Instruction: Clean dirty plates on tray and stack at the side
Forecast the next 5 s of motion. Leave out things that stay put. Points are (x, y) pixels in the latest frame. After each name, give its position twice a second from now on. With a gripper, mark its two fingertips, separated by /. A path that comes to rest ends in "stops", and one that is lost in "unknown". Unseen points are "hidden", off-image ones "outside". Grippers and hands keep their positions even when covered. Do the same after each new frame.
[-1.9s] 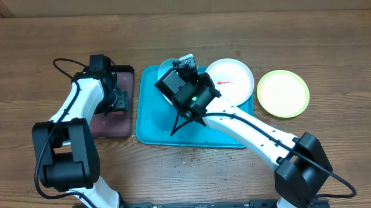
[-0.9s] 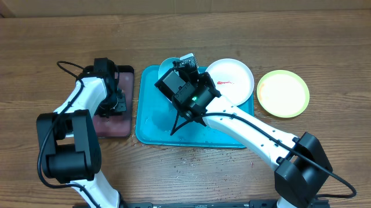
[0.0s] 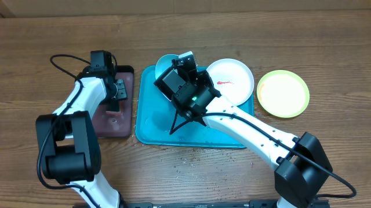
light blue plate: (177, 80) (178, 80) (180, 75) (181, 68) (184, 63) (207, 56) (258, 63) (282, 78) (282, 91) stops
robot's right gripper: (202, 78)/(202, 78) (202, 78)/(202, 78) (202, 75)/(202, 75) (200, 65)/(200, 65) (199, 62)/(199, 62) (227, 65)/(227, 65) (291, 72)/(291, 72) (303, 104)/(303, 104) (295, 95)/(304, 107) (252, 73)/(265, 75) (251, 75)/(259, 75)

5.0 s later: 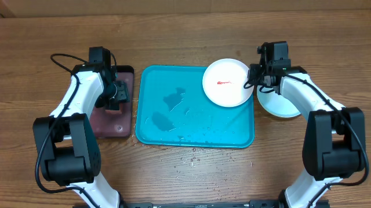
white plate: (228, 83) (228, 79) (218, 81) (192, 94) (182, 99) (183, 99) (183, 98) (183, 93) (184, 96) (185, 99) (185, 101)
pink and green sponge: (114, 101) (114, 101) (114, 101) (114, 101) (114, 101) (114, 101) (113, 100) (112, 94) (113, 99) (114, 92) (114, 85)
robot's left gripper: (108, 103)/(125, 99) (108, 103)/(125, 99) (108, 103)/(125, 99) (108, 103)/(125, 99) (108, 98)/(120, 96) (109, 99)/(119, 97) (115, 101)/(115, 101) (111, 91)/(111, 91) (111, 99)/(111, 99) (109, 92)/(109, 92) (112, 85)/(113, 85)
robot's right gripper: (251, 75)/(259, 75) (253, 83)/(253, 83) (244, 83)/(244, 83) (214, 95)/(214, 95) (211, 97)/(211, 97) (211, 97)/(211, 97) (211, 97)/(211, 97) (210, 93)/(210, 93) (211, 95)/(211, 95) (212, 100)/(212, 100) (212, 100)/(212, 100)

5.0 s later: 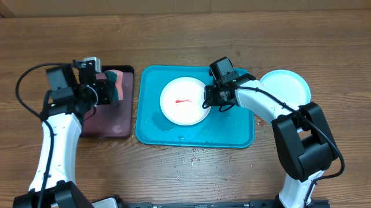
white plate: (185, 101) (185, 101) (186, 102) (185, 105) (183, 109) stops
pink and green sponge: (114, 85) (109, 84) (109, 85) (133, 90) (173, 99) (187, 105) (184, 103) (185, 104) (176, 107) (179, 100) (189, 99)
robot's left gripper: (112, 85)/(113, 85) (107, 85)/(107, 85) (107, 85)/(107, 85) (133, 89)/(133, 89) (183, 97)/(183, 97) (185, 104)/(185, 104) (173, 98)/(173, 98) (189, 102)/(189, 102) (171, 106)/(171, 106) (181, 99)/(181, 99) (190, 97)/(190, 97)

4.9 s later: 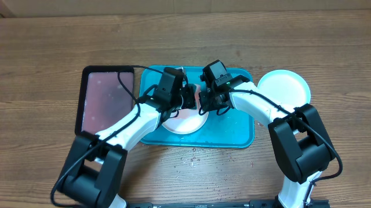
white plate: (183, 109) (183, 109) (183, 109) (183, 109) (183, 109) (183, 109) (183, 110) (184, 109) (190, 101) (197, 87) (198, 79)
pink and green sponge: (191, 97) (181, 107) (177, 104) (173, 101) (181, 107) (170, 101) (176, 104) (139, 99) (116, 98) (115, 103) (115, 104)
robot's left gripper: (191, 96)/(191, 96) (181, 103)/(181, 103) (169, 95)/(169, 95) (172, 99)/(172, 99) (182, 106)/(182, 106) (169, 97)/(169, 97) (176, 104)/(176, 104) (134, 89)/(134, 89) (112, 97)/(112, 97) (107, 104)/(122, 102) (106, 110)/(122, 108)
robot's right gripper: (208, 104)/(208, 104) (208, 104)/(208, 104) (208, 105)/(208, 104) (208, 105)/(208, 105) (208, 105)/(208, 105) (208, 105)/(208, 105) (208, 105)/(209, 105) (209, 105)/(209, 105) (217, 89)/(217, 89) (219, 78)/(219, 78) (215, 71)/(215, 71)

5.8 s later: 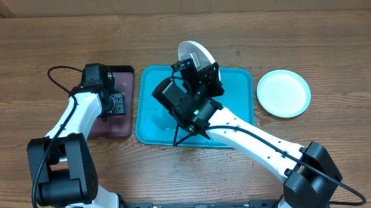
white plate: (199, 65) (199, 65) (199, 65) (199, 65) (214, 67) (240, 71) (265, 74) (277, 80) (281, 87) (283, 93) (283, 93)
robot's left gripper: (106, 110)/(122, 109) (115, 114)/(116, 114) (103, 102)/(120, 100) (115, 98)/(118, 97) (104, 98)/(124, 95) (106, 109)/(126, 105) (106, 109)/(127, 105) (106, 109)/(127, 105) (105, 108)/(130, 101) (104, 122)/(131, 114) (100, 126)/(128, 119)
robot's right gripper: (218, 67)/(218, 67) (218, 67)/(218, 67) (218, 67)/(218, 67) (218, 67)/(218, 67) (218, 66)/(218, 66) (241, 68)/(241, 68) (288, 81)/(288, 81) (307, 106)/(309, 107) (270, 84)/(289, 99) (237, 98)/(264, 99) (242, 89)/(270, 90)

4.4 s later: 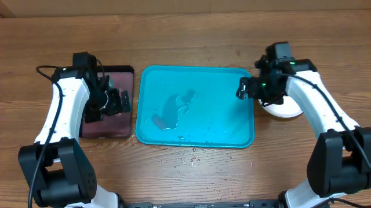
robot's left gripper: (104, 119)/(131, 110) (101, 126)/(129, 118) (94, 126)/(126, 123) (94, 128)/(126, 125) (94, 128)/(126, 125) (94, 128)/(126, 126) (94, 128)/(126, 126) (94, 128)/(126, 126) (94, 128)/(126, 126) (93, 129)/(125, 126) (104, 124)/(135, 126)
robot's right gripper: (239, 96)/(264, 99) (241, 92)/(269, 93) (252, 103)/(283, 103) (255, 104)/(286, 103) (254, 100)/(285, 100) (277, 96)/(311, 95) (274, 111)/(304, 110) (267, 117)/(296, 116) stops

